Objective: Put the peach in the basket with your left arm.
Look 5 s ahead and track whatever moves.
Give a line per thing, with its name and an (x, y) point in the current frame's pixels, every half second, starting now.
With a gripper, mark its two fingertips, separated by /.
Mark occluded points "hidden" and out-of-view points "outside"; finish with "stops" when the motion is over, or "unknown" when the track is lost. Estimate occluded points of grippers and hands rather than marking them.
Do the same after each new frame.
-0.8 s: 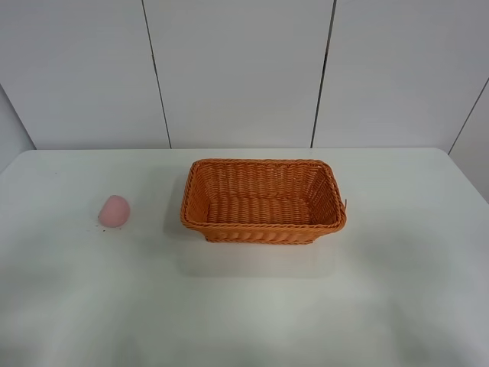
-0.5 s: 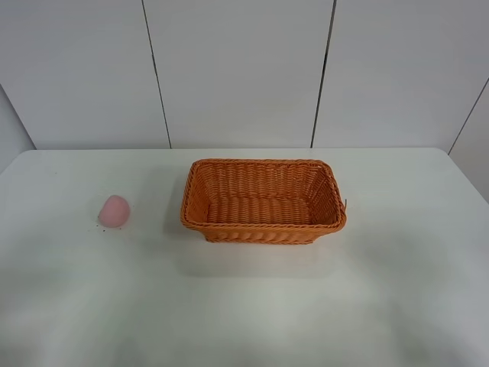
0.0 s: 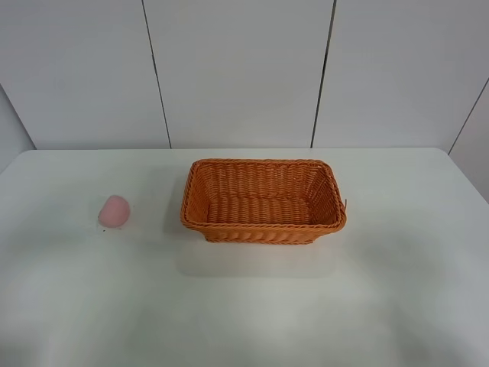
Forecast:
pink peach: (114, 211) (114, 211) (114, 211) (114, 211) (114, 207) (118, 170) (159, 146) (239, 171) (261, 198) (254, 206) (254, 206)
black robot gripper: outside outside (79, 174)/(116, 173) (97, 196)/(122, 197) (105, 206)/(118, 211) (106, 166)/(120, 174) (148, 141)/(161, 150) (229, 166)/(242, 176) (250, 189)/(269, 200) (224, 163)/(260, 175) (151, 142)/(188, 148)

